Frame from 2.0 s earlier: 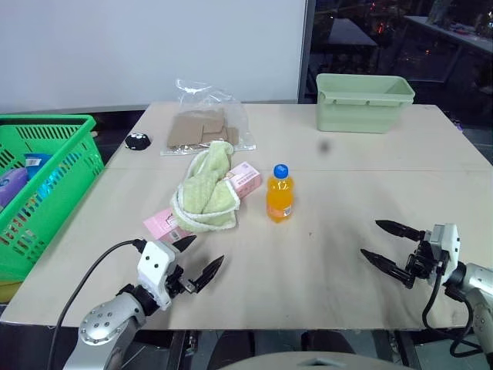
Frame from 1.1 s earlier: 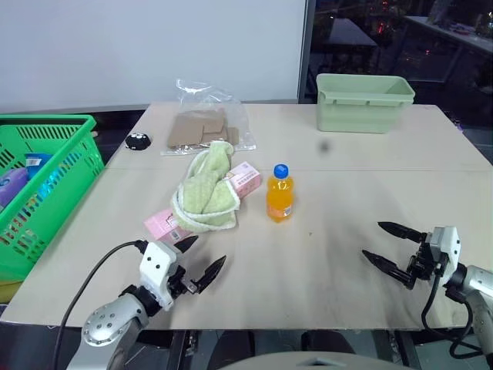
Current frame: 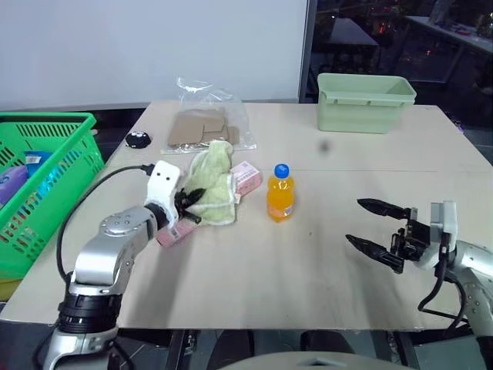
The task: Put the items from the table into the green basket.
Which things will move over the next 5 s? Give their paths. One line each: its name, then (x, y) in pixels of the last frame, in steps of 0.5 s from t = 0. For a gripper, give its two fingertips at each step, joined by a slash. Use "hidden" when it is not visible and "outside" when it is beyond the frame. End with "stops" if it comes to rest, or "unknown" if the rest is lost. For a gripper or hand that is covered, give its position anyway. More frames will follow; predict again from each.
light green towel: (208, 185) (248, 99) (356, 100) (382, 148) (373, 177) (401, 187) (422, 196) (425, 197) (414, 194) (396, 188) (381, 182)
orange juice bottle: (280, 195) (284, 194) (266, 197) hidden (246, 199) (268, 194) (284, 193) (287, 193) (285, 192) (287, 191) (305, 195)
long pink box: (204, 203) (208, 202) (186, 211) (162, 226) (163, 224) (192, 211) (208, 203) (211, 201) (202, 205) (188, 212) (174, 219)
left gripper: (196, 186)/(206, 190) (240, 66)/(250, 69) (347, 80)/(354, 85) (381, 80)/(395, 94) (339, 35)/(357, 57) (229, 127)/(253, 151) (199, 190)/(226, 212) (197, 200)/(224, 223) (236, 190)/(259, 213) (279, 182)/(299, 203) (290, 189)/(305, 207)
right gripper: (357, 200)/(345, 235) (353, 190)/(340, 224) (432, 157)/(397, 165) (448, 160)/(411, 166) (411, 163)/(379, 179) (383, 180)/(362, 202) (367, 194)/(350, 218) (352, 195)/(334, 220) (359, 199)/(339, 224) (374, 204)/(353, 232) (374, 205)/(353, 233)

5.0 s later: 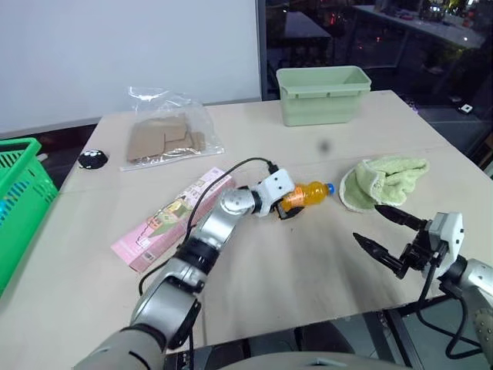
light green towel: (381, 182) (376, 180) (376, 180) (391, 185) (419, 198) (436, 213) stops
orange juice bottle: (305, 195) (293, 190) (296, 187) (164, 134) (101, 132) (63, 120) (32, 133) (15, 158) (7, 181) (33, 205) (42, 212)
long pink box: (174, 219) (166, 222) (166, 222) (183, 214) (205, 203) (221, 195) stops
left gripper: (290, 189)/(305, 207) (292, 180)/(300, 203) (293, 177)/(303, 195) (154, 134)/(180, 139) (86, 131)/(120, 134) (43, 120)/(86, 121) (12, 127)/(53, 127) (2, 145)/(28, 143) (0, 154)/(19, 153) (0, 148)/(11, 142) (48, 153)/(60, 152)
right gripper: (374, 205)/(353, 233) (380, 210)/(359, 236) (382, 210)/(360, 237) (348, 169)/(334, 199) (328, 164)/(317, 197) (321, 161)/(311, 193) (320, 155)/(309, 188) (316, 152)/(304, 187) (310, 153)/(300, 191) (309, 153)/(300, 192) (324, 163)/(313, 198)

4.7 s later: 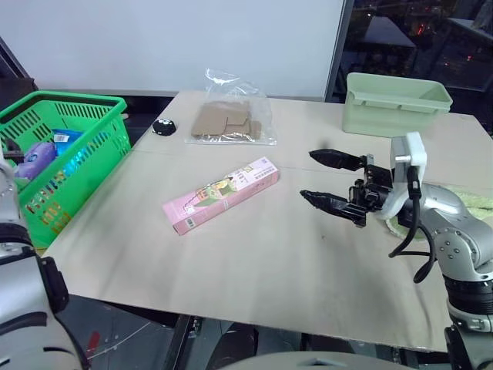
light green towel: (441, 214) (437, 210) (433, 206) (432, 205) (434, 204) (441, 205) (440, 203) (437, 202) (435, 202) (446, 207) (442, 207)
orange juice bottle: (42, 211) (42, 213) (42, 215) (43, 216) (42, 217) (48, 214) (45, 219) (44, 225) (46, 230) (59, 220) (49, 218)
long pink box: (221, 195) (219, 197) (217, 198) (216, 199) (216, 200) (220, 200) (218, 201) (218, 203) (217, 204) (215, 193) (75, 124)
left gripper: (0, 146)/(8, 139) (81, 157)/(96, 161) (161, 168)/(184, 183) (189, 173)/(214, 192) (191, 175)/(215, 194) (190, 175)/(215, 193) (192, 181)/(215, 201) (193, 190)/(216, 212) (192, 200)/(214, 223) (193, 197)/(211, 213) (62, 158)/(100, 164)
right gripper: (309, 153)/(300, 192) (334, 170)/(321, 203) (359, 186)/(343, 213) (367, 193)/(349, 219) (362, 190)/(344, 218) (358, 189)/(341, 216) (351, 193)/(336, 224) (346, 195)/(332, 228) (344, 196)/(330, 229) (344, 194)/(330, 227) (334, 155)/(321, 192)

